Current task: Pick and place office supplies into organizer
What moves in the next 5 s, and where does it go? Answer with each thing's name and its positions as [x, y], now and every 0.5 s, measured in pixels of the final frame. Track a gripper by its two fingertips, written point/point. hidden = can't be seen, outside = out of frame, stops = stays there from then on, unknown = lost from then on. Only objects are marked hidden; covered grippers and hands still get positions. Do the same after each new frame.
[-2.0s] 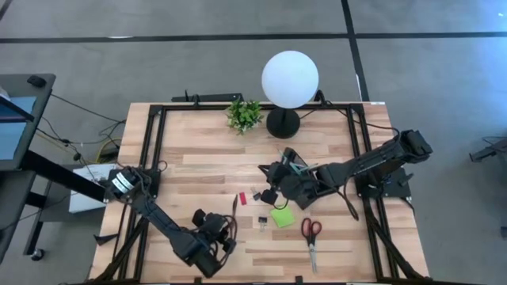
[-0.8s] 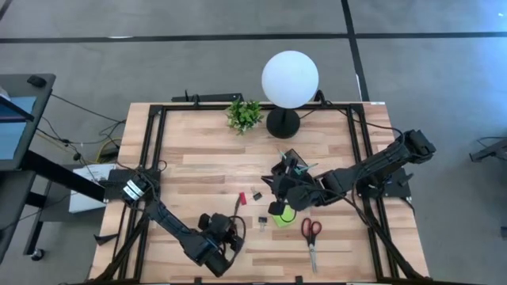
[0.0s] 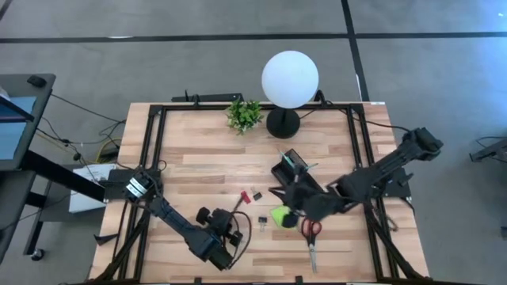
black mesh desk organizer: [297, 179] [297, 179] [297, 179] [297, 179] [297, 179] [298, 179] [297, 179] [289, 185] stops
slim grey-teal pen: [234, 213] [234, 194] [273, 155] [283, 157] [283, 158] [283, 159] [283, 160] [280, 168] [281, 170] stops
teal pen: [290, 162] [290, 162] [290, 162] [290, 162] [290, 163] [291, 163] [290, 163] [283, 170] [282, 171] hidden hidden
light teal pen: [307, 168] [307, 168] [307, 168] [307, 168] [307, 168] [307, 168] [306, 168] [297, 171] [295, 172] hidden [294, 172]
robot's left gripper: [228, 213]/[229, 214] [224, 193]/[225, 193] [265, 158]/[266, 158] [269, 159]/[269, 159] [264, 154]/[264, 155] [259, 152]/[259, 152] [261, 149]/[261, 150] [252, 160]/[252, 161] [254, 163]/[254, 164] [265, 158]/[265, 159] [265, 157]/[265, 157]
robot's right gripper: [269, 190]/[269, 189] [304, 219]/[304, 219] [320, 224]/[320, 224] [320, 220]/[320, 219] [318, 187]/[318, 187] [321, 163]/[321, 163] [303, 161]/[303, 161] [294, 168]/[294, 168] [305, 187]/[305, 187] [310, 195]/[310, 195] [310, 196]/[310, 196]

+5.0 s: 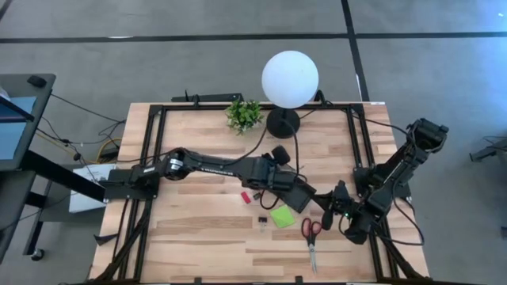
robot's left gripper: [265, 157]/[265, 157] [273, 162]/[271, 163] [275, 154]/[270, 158] [250, 157]/[251, 164] [233, 160]/[234, 166] [228, 165]/[232, 170] [240, 187]/[242, 192] [248, 186]/[253, 196] [243, 189]/[250, 200] [242, 187]/[249, 197] [241, 186]/[250, 194]
robot's right gripper: [310, 196]/[310, 196] [311, 198]/[311, 198] [311, 198]/[311, 198] [317, 210]/[317, 210] [321, 215]/[321, 215] stops

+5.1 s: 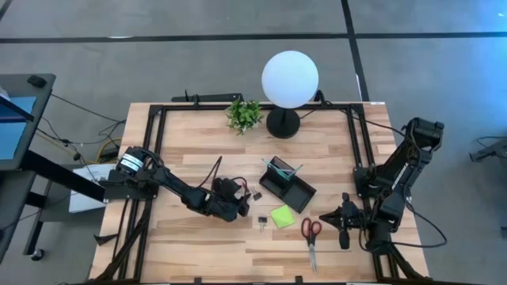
red eraser: [245, 190] hidden [247, 195] [250, 198] [252, 199] stops
robot's left gripper: [241, 185]/[250, 193] [242, 182]/[252, 186] [242, 182]/[251, 188] [247, 192]/[256, 198] [248, 205]/[256, 215] [249, 196]/[255, 207] [251, 192]/[255, 204] stops

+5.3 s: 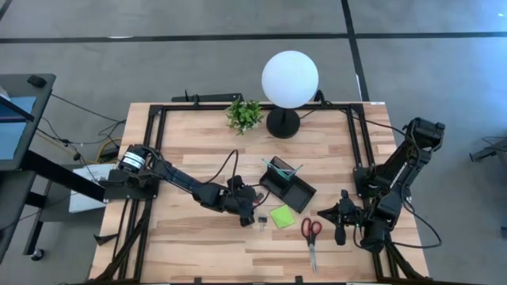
light teal pen: [294, 172] [294, 172] [294, 172] [294, 172] [294, 172] [294, 172] [294, 172] [294, 172] [294, 172] [292, 171] [285, 166]
red eraser: [255, 200] [255, 200] [255, 200] [255, 199] [255, 199] [256, 196] [260, 191] [277, 187] hidden hidden hidden
robot's left gripper: [252, 193]/[257, 206] [253, 193]/[257, 206] [253, 195]/[256, 208] [253, 193]/[256, 205] [252, 191]/[255, 205] [253, 197]/[255, 205] [261, 201]/[262, 201] [277, 186]/[277, 186] [271, 182]/[271, 183] stops

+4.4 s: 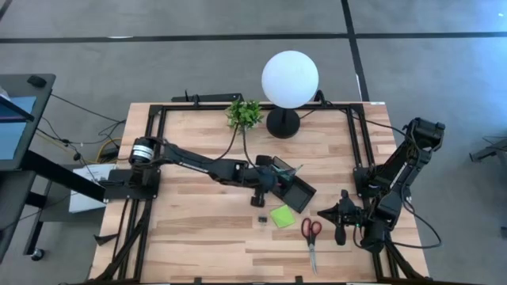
light teal pen: [294, 172] [287, 167] [282, 164] stops
robot's left gripper: [274, 182]/[274, 183] [275, 181]/[275, 182] [277, 182]/[277, 190] [274, 174]/[275, 183] [266, 196]/[267, 205] [249, 189]/[254, 197] [228, 183]/[235, 190] [242, 211]/[249, 218] [261, 213]/[267, 219] [261, 214]/[267, 220] [249, 209]/[255, 217]
robot's right gripper: [318, 214]/[318, 214] [318, 214]/[318, 214] [318, 214]/[318, 214] [318, 214]/[318, 214] [318, 214]/[318, 214] [317, 216]/[317, 216] [314, 220]/[314, 220] [306, 213]/[306, 213] stops

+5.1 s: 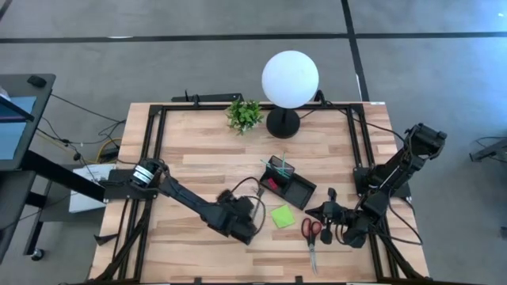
robot's left gripper: [243, 205]/[248, 212] [234, 201]/[238, 206] [221, 206]/[227, 208] [225, 201]/[232, 205] [222, 199]/[232, 204] [224, 200]/[233, 204] [225, 199]/[233, 203] [241, 190]/[248, 194] [272, 170]/[278, 175] [271, 167]/[278, 174] [268, 174]/[275, 182]

